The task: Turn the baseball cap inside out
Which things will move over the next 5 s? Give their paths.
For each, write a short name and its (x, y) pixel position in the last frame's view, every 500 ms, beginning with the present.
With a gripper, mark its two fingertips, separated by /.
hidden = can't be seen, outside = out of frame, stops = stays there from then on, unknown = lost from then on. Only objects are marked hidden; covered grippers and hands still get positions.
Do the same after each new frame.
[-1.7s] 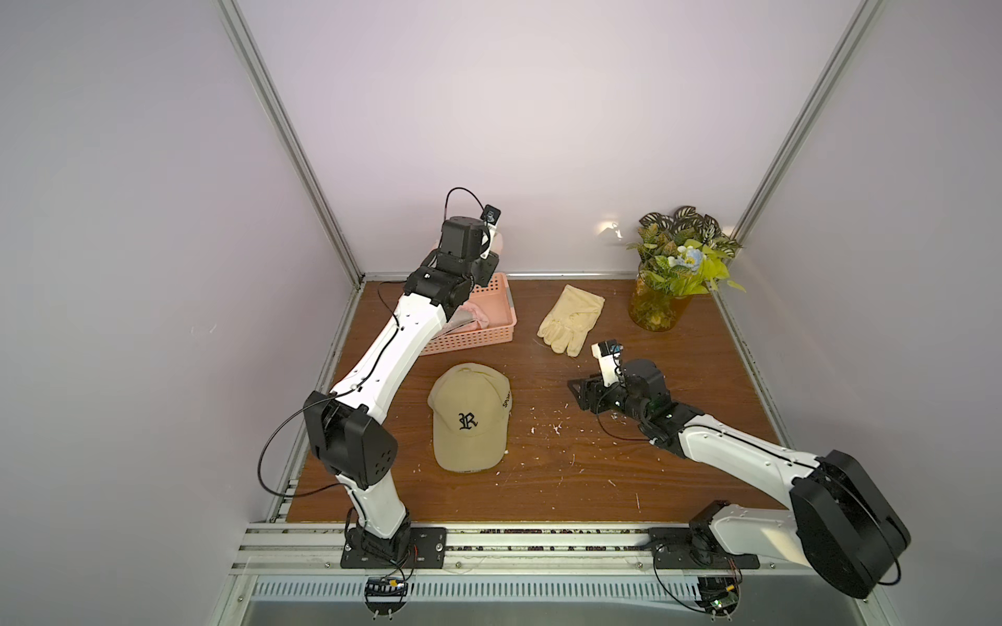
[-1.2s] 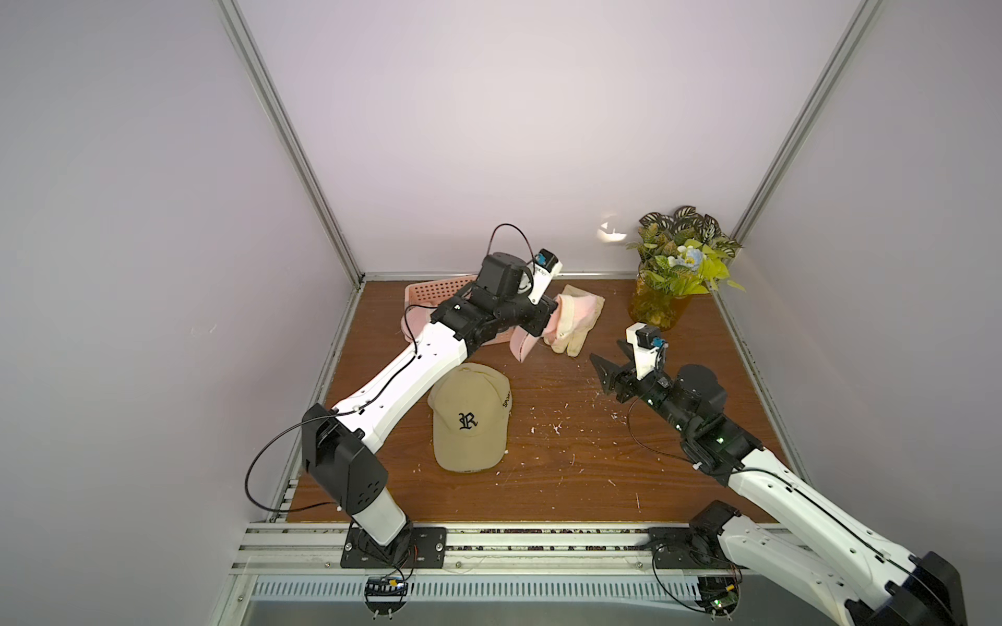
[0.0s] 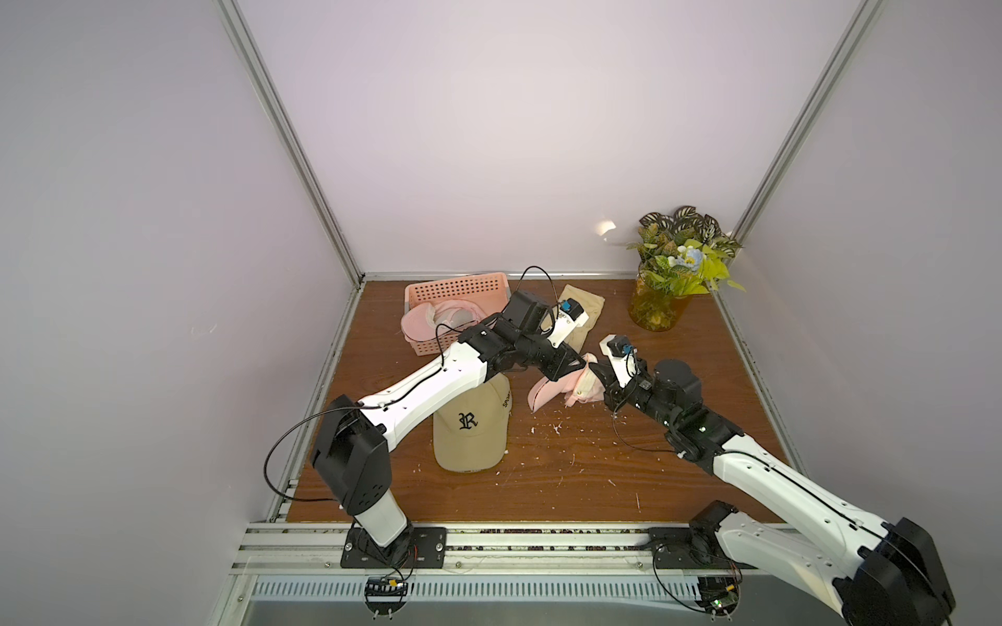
robot's left gripper: (580, 360)/(586, 365) (538, 359)/(564, 380) (521, 359)/(550, 380) (533, 371)/(549, 388) (541, 380)/(543, 382) (543, 381)/(545, 382) (543, 383)/(545, 385) (555, 387)/(557, 388) stops
robot's right gripper: (590, 363)/(591, 362) (599, 354)/(599, 353) (589, 352)/(589, 351) (580, 353)/(581, 353) (574, 358)/(583, 351) (579, 355)/(598, 347) (606, 352)/(632, 345) (576, 371)/(598, 358) (595, 362)/(617, 355) (600, 366)/(624, 361) (589, 361)/(617, 350)

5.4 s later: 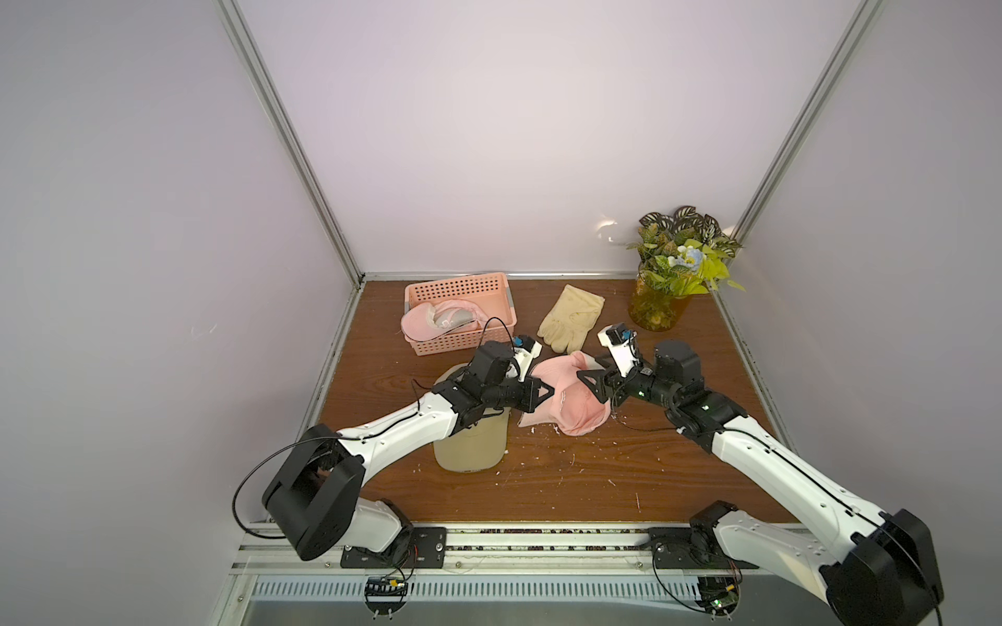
pink baseball cap: (568, 391) (565, 393) (565, 388) (561, 382) (561, 382) (558, 377) (564, 373) (561, 368) (562, 335) (570, 336) (583, 345)
robot's left gripper: (550, 391)/(552, 391) (548, 389)/(551, 389) (550, 380)/(552, 381) (545, 373)/(547, 373) (542, 372)/(544, 372) (530, 368)/(532, 369) (539, 367)/(541, 367) (545, 365)/(546, 364) (544, 334)/(546, 331) (551, 335)/(551, 332) (564, 342)/(565, 339)
robot's right gripper: (577, 373)/(595, 357) (567, 399)/(580, 390) (573, 387)/(594, 381) (572, 381)/(588, 376) (574, 382)/(575, 381) (585, 373)/(586, 372) (620, 371)/(620, 371) (599, 374)/(615, 361) (586, 390)/(605, 366) (577, 393)/(594, 368) (583, 367)/(588, 362)

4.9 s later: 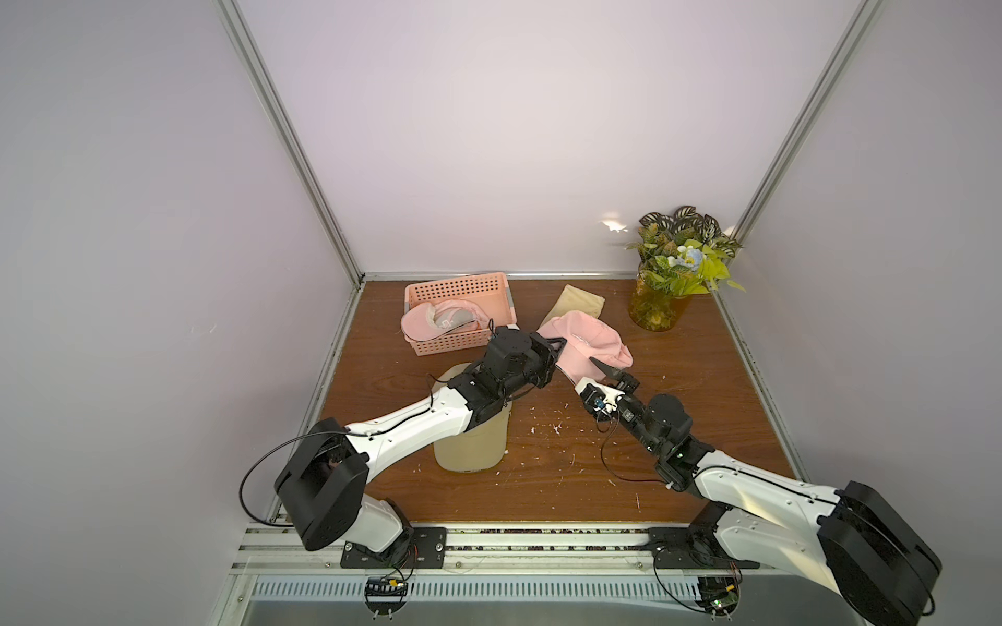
pink baseball cap: (582, 344) (585, 347) (581, 346) (567, 357) (560, 366) (555, 358) (551, 353) (551, 354) (552, 349) stops
robot's left gripper: (566, 345)/(566, 343) (561, 341)/(576, 316) (502, 326)/(538, 326) (517, 334)/(541, 351) (539, 352)/(540, 354) (533, 345)/(534, 347) (530, 339)/(532, 340) stops
robot's right gripper: (576, 377)/(590, 358) (595, 352)/(596, 351) (604, 341)/(605, 340) (590, 347)/(591, 346) (584, 356)/(584, 355) (576, 371)/(582, 362) (572, 386)/(575, 378) (572, 391)/(575, 382) (576, 377)/(576, 376) (598, 343)/(599, 343) (592, 353)/(601, 353)

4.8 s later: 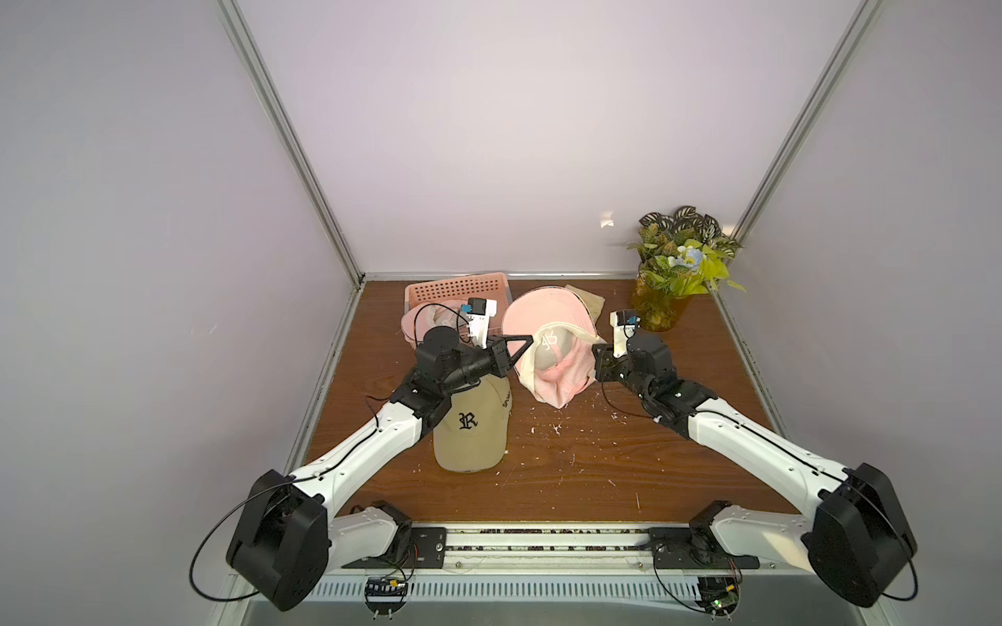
pink baseball cap: (553, 344) (546, 336) (542, 331) (545, 331) (550, 327) (555, 324) (559, 328) (563, 335) (567, 346) (571, 353) (576, 357)
robot's left gripper: (529, 338)/(530, 338) (521, 330)/(523, 330) (516, 320)/(518, 320) (520, 323)/(522, 323) (526, 323)/(527, 321) (528, 326)/(529, 325) (531, 326)/(533, 325) (537, 336)/(539, 336) (540, 333)/(542, 334) (547, 337)/(549, 337) (554, 341)/(556, 341)
robot's right gripper: (596, 347)/(602, 347) (587, 365)/(599, 364) (578, 371)/(586, 369) (597, 371)/(615, 362) (563, 392)/(578, 370) (549, 386)/(564, 366) (543, 378)/(544, 377) (533, 402)/(534, 400) (543, 401)/(554, 379) (562, 355)/(571, 348) (556, 352)/(572, 343)

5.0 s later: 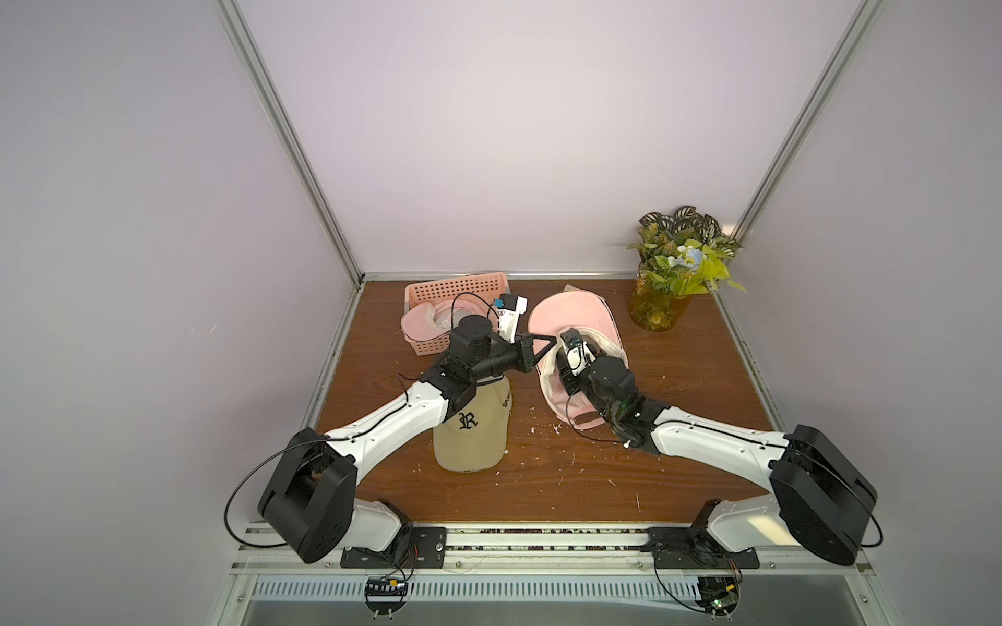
pink baseball cap: (576, 357) (576, 355) (575, 353) (574, 352) (573, 353) (571, 354) (571, 358) (571, 344) (569, 342) (561, 338) (556, 333)
robot's left gripper: (554, 341)/(556, 341) (551, 342)/(552, 342) (549, 341)/(551, 341) (556, 342)/(557, 342) (550, 339)/(552, 339) (549, 339)/(551, 340) (547, 341)/(549, 342) (545, 340)/(546, 340) (542, 336)/(544, 336) (535, 325)/(537, 326) (530, 319)/(532, 320)
robot's right gripper: (556, 351)/(572, 342) (564, 363)/(584, 353) (587, 365)/(608, 358) (550, 373)/(563, 362) (545, 386)/(556, 374) (556, 383)/(570, 371) (580, 356)/(598, 349) (590, 368)/(608, 363) (571, 354)/(595, 346) (594, 333)/(616, 332) (600, 326)/(611, 336)

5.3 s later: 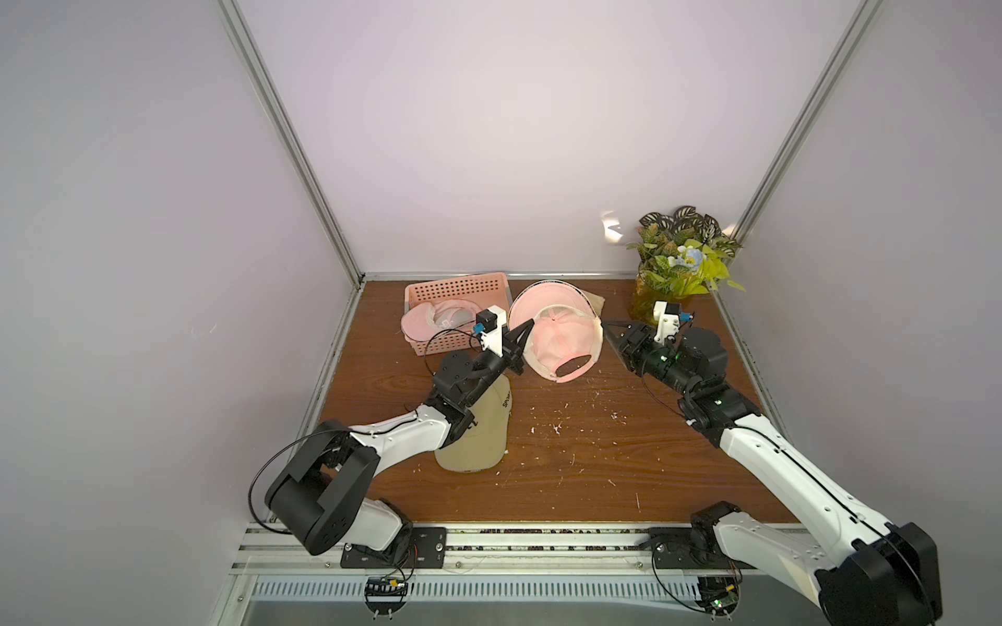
pink baseball cap: (557, 330) (559, 332) (562, 337) (562, 340) (562, 340) (561, 340) (558, 340) (569, 338) (570, 344) (541, 384) (543, 412)
robot's left gripper: (530, 320)/(532, 321) (532, 323)/(534, 324) (539, 328)/(541, 330) (542, 330)/(544, 331) (544, 330)/(546, 332) (544, 326)/(546, 328) (544, 325)/(546, 327) (534, 340)/(559, 367) (512, 363)/(539, 388) (492, 364)/(522, 377) (493, 368)/(524, 379)
robot's right gripper: (603, 322)/(607, 333) (603, 318)/(605, 330) (602, 317)/(604, 329) (598, 319)/(600, 328) (596, 326)/(596, 326) (590, 319)/(593, 333) (582, 327)/(583, 329) (591, 323)/(592, 324) (591, 326)/(592, 327) (551, 364)/(552, 363) (560, 393)/(572, 387)

